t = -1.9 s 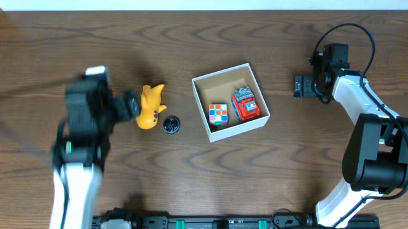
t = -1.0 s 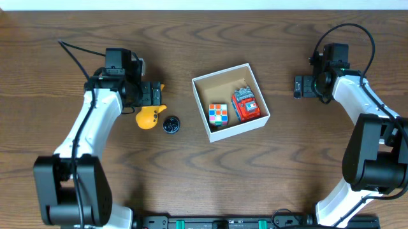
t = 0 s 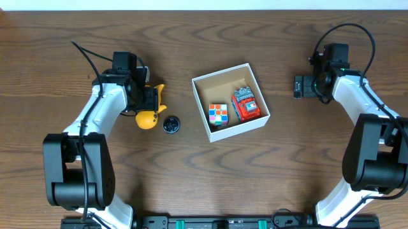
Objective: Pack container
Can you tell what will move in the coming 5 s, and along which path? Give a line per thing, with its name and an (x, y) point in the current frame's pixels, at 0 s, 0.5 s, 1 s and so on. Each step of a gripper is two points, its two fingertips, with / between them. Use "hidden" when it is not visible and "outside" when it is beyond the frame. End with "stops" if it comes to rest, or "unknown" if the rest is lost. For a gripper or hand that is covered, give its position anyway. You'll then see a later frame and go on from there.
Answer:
yellow rubber toy: (150, 107) (150, 108) (145, 81) (192, 86) (213, 91) (215, 95) (217, 99) (218, 98) (218, 94) hidden hidden
robot's left gripper: (137, 103)/(156, 103) (146, 105)/(150, 105) (143, 76)/(145, 76) (199, 83)/(199, 83) (218, 85)/(219, 85) (218, 90)/(218, 90) (211, 96)/(217, 96) (204, 95)/(223, 95) (214, 85)/(233, 87) (210, 95)/(221, 96) (207, 99)/(217, 101)

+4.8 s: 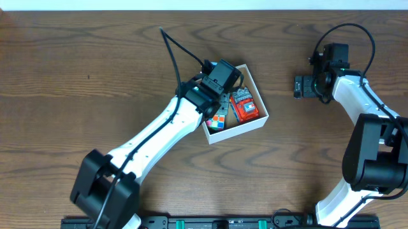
white cardboard box: (229, 103) (229, 103) (229, 103) (229, 103) (229, 103) (230, 102) (230, 100) (228, 99) (228, 99) (225, 98) (215, 95)
small Rubik's cube: (215, 120) (215, 120) (215, 120) (215, 120) (215, 120) (215, 120) hidden hidden hidden hidden (202, 113)
red toy truck: (244, 105) (244, 105) (244, 105) (244, 105) (244, 105) (245, 104) (246, 102) (244, 101) (244, 101) (241, 100) (231, 97)
robot's left gripper: (208, 97)/(218, 99) (205, 99)/(218, 101) (204, 99)/(219, 102) (213, 97)/(214, 97) (237, 95)/(238, 95) (239, 98)/(240, 98) (233, 108)/(240, 111) (233, 97)/(243, 100) (230, 88)/(243, 92) (224, 87)/(239, 92) (201, 85)/(216, 88)

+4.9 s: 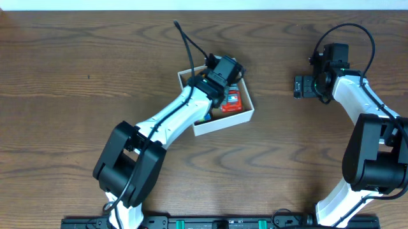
robot's left gripper: (203, 86)/(217, 89) (202, 89)/(216, 91) (201, 80)/(218, 83) (196, 87)/(208, 89) (205, 94)/(211, 95) (215, 91)/(221, 92) (216, 92)/(221, 93) (213, 99)/(218, 100) (206, 85)/(218, 86) (155, 94)/(187, 94) (147, 100)/(178, 96)

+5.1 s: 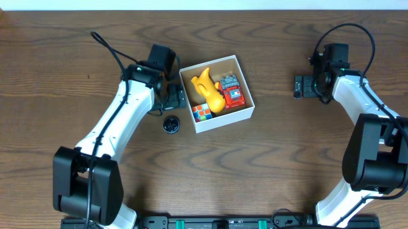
small black round cap: (171, 125) (171, 125) (171, 125) (170, 125) (167, 123) (166, 111) hidden hidden hidden hidden (197, 101)
robot's left gripper: (148, 105)/(178, 101) (153, 116)/(181, 111) (154, 121)/(181, 117) (156, 123)/(178, 120) (159, 125)/(174, 123) (159, 102)/(173, 100) (186, 89)/(201, 90) (192, 91)/(206, 92) (187, 90)/(215, 91) (174, 82)/(203, 83) (128, 93)/(159, 86)

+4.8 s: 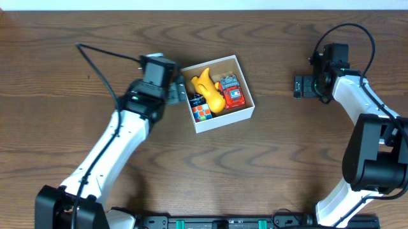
red many-sided die: hidden hidden (311, 88) (309, 86) (300, 76) hidden hidden (201, 74) (201, 74) (200, 73) (196, 74)
robot's left gripper: (144, 88)/(175, 83) (118, 97)/(149, 88) (113, 100)/(143, 90) stops
robot's right gripper: (298, 88)/(326, 89) (297, 88)/(326, 89) (301, 81)/(323, 82) (310, 82)/(314, 82) (288, 51)/(293, 50) (221, 56)/(225, 54) (203, 69)/(227, 53) (213, 62)/(235, 50) (198, 69)/(221, 56) (195, 78)/(206, 71) (197, 79)/(213, 70)

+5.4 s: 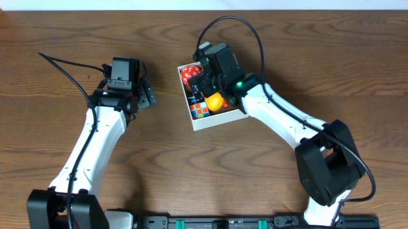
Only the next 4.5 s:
red many-sided die: (191, 75) (191, 75) (190, 75) (192, 74) (205, 70) (212, 72) (211, 73) (211, 72) (209, 70) (209, 69)
robot's right gripper: (189, 82)/(214, 68) (182, 82)/(207, 66) (185, 83)/(203, 72) (194, 77)/(194, 77) (214, 64)/(214, 64) (217, 80)/(217, 80) (207, 84)/(224, 74) (213, 69)/(213, 69) (209, 71)/(209, 71) (204, 73)/(211, 69)

